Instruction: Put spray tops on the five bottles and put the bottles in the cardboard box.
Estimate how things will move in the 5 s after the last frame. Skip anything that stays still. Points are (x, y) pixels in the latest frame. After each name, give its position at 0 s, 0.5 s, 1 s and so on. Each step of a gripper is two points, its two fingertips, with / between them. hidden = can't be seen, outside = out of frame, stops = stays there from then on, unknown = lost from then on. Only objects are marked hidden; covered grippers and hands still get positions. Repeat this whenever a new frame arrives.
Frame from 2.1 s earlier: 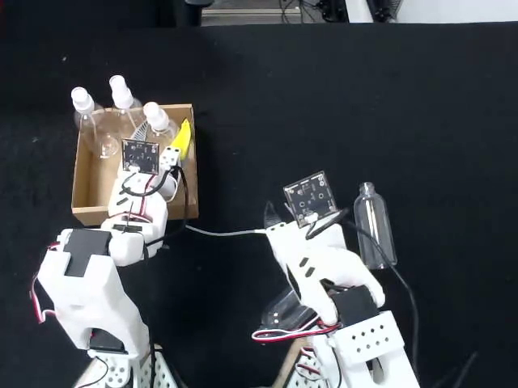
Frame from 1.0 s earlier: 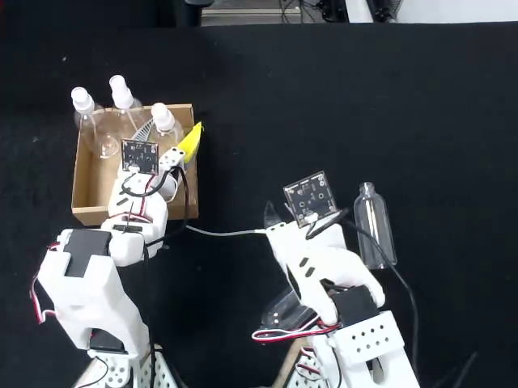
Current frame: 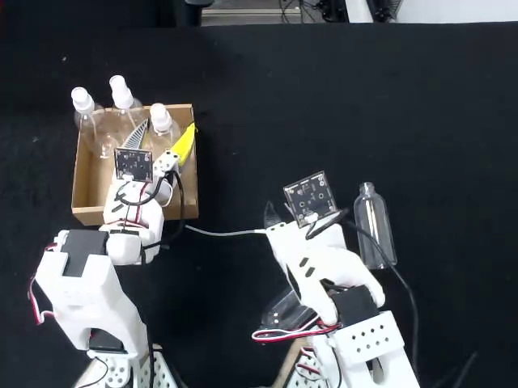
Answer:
clear bottle with white spray top: (165, 139) (165, 139) (165, 139) (164, 138) (164, 137) (164, 137) (164, 136) (166, 129) (167, 123) (167, 118) (166, 117)
left gripper: (149, 118)/(194, 123) (141, 126)/(188, 130) (135, 135)/(180, 139) (130, 144)/(170, 147) (124, 153)/(160, 156) (132, 166)/(158, 169) (149, 174)/(167, 177) (155, 165)/(172, 167) (155, 158)/(173, 160) (154, 152)/(172, 155) (153, 151)/(170, 153)

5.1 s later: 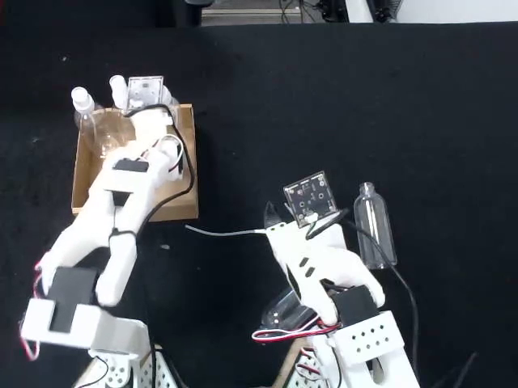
clear plastic bottle: (297, 302) (297, 302) (297, 302) (301, 303) (306, 304) (312, 306) (289, 295) (307, 302) (308, 302) (284, 286) (274, 261)
white spray top with tube: (325, 259) (325, 259) (325, 259) (326, 259) (326, 259) (327, 259) (327, 259) (329, 258) (329, 258) (335, 254) (333, 255)
left gripper: (152, 150)/(170, 153) (136, 164)/(159, 164) (168, 202)/(188, 207) (206, 233)/(226, 244) (247, 260)/(269, 277) (287, 288)/(312, 310) (245, 272)/(265, 287) (266, 276)/(289, 294) (291, 276)/(316, 297) (274, 280)/(305, 314) (248, 259)/(268, 291)
right gripper: (269, 201)/(285, 200) (269, 201)/(285, 200) (323, 191)/(340, 190) (368, 193)/(386, 193) (407, 202)/(424, 205) (446, 212)/(463, 217) stops

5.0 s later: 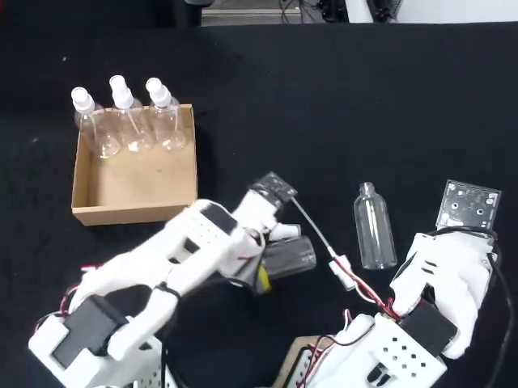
clear plastic bottle: (274, 261) (272, 256) (275, 259) (256, 262) (209, 269) (112, 248) (29, 246) (27, 256) (22, 256) (28, 255) (34, 254)
left gripper: (248, 259)/(268, 291) (250, 251)/(267, 288) (259, 251)/(274, 292) (242, 254)/(257, 288) (193, 259)/(207, 293) (87, 245)/(112, 275) (19, 239)/(44, 269) (12, 247)/(44, 273) (2, 250)/(35, 267) (6, 248)/(37, 278) (10, 247)/(39, 288)
right gripper: (444, 213)/(461, 218) (444, 213)/(461, 218) (444, 213)/(461, 218) (434, 213)/(452, 217) (412, 213)/(429, 215) (330, 199)/(349, 196) (270, 194)/(288, 192) (244, 210)/(262, 203) (244, 216)/(262, 208) stops

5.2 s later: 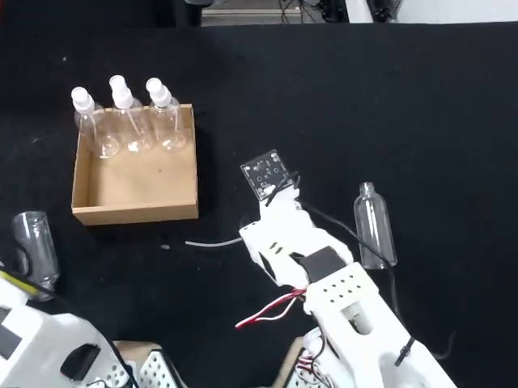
clear plastic bottle: (36, 254) (36, 254) (35, 252) (31, 264) (30, 275) (30, 277) (27, 275) (23, 272) (18, 269) (26, 258) (57, 249)
left gripper: (12, 247)/(40, 293) (3, 223)/(38, 230) (2, 212)/(41, 203) (2, 231)/(27, 222) (0, 253)/(6, 264) (2, 242)/(22, 273) (4, 236)/(37, 272) (4, 245)/(37, 281) (4, 255)/(37, 290) (12, 254)/(44, 286) (40, 255)/(75, 279)
right gripper: (244, 216)/(262, 208) (244, 218)/(263, 209) (244, 218)/(263, 210) (244, 218)/(263, 210) (244, 218)/(263, 210) (244, 218)/(263, 210) (244, 218)/(263, 210) (244, 219)/(263, 210) (244, 219)/(263, 210) (244, 219)/(263, 210) (255, 237)/(271, 221)

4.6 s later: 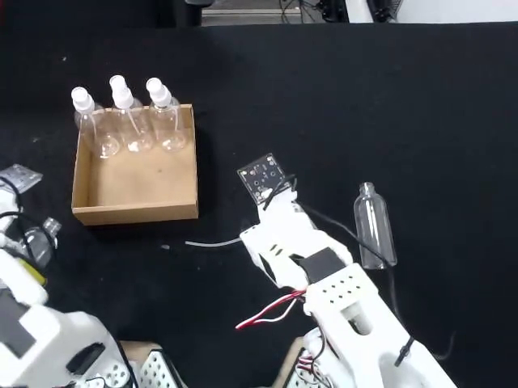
clear plastic bottle: (30, 255) (63, 248) (83, 242) (79, 245) (70, 229) (99, 217) (138, 213) (209, 185) (229, 175) stops
white spray top with tube: (259, 234) (259, 234) (259, 234) (259, 234) (259, 234) (266, 217) (306, 201) (356, 190) (373, 177) (371, 186) (395, 202)
left gripper: (15, 252)/(46, 284) (46, 255)/(82, 277) (65, 249)/(101, 260) (61, 245)/(99, 247) (51, 233)/(91, 227) (84, 220)/(126, 215) (128, 212)/(171, 218) (189, 185)/(229, 199) (213, 165)/(255, 179) (219, 158)/(261, 172) (219, 158)/(261, 172)
right gripper: (244, 219)/(263, 210) (258, 241)/(274, 223) (277, 248)/(281, 224) (274, 242)/(278, 220) (278, 238)/(278, 224) (284, 228)/(287, 214) (325, 217)/(331, 203) (373, 210)/(382, 198) (390, 198)/(399, 186) (391, 203)/(397, 190) (415, 213)/(421, 200)

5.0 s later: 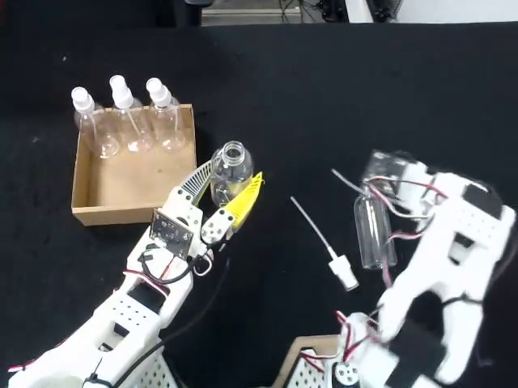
white spray top with tube: (395, 202) (423, 192) (436, 190) (438, 193) (437, 197) (436, 204) (435, 210) (434, 220) (433, 226) hidden (447, 226)
right gripper: (415, 213)/(421, 200) (429, 213)/(441, 206) (434, 211)/(455, 205) (455, 213)/(476, 202) (462, 216)/(476, 201) (450, 219)/(459, 200) (438, 222)/(441, 198) (434, 226)/(437, 205) (433, 226)/(441, 210) (434, 218)/(451, 209) (433, 220)/(447, 208)

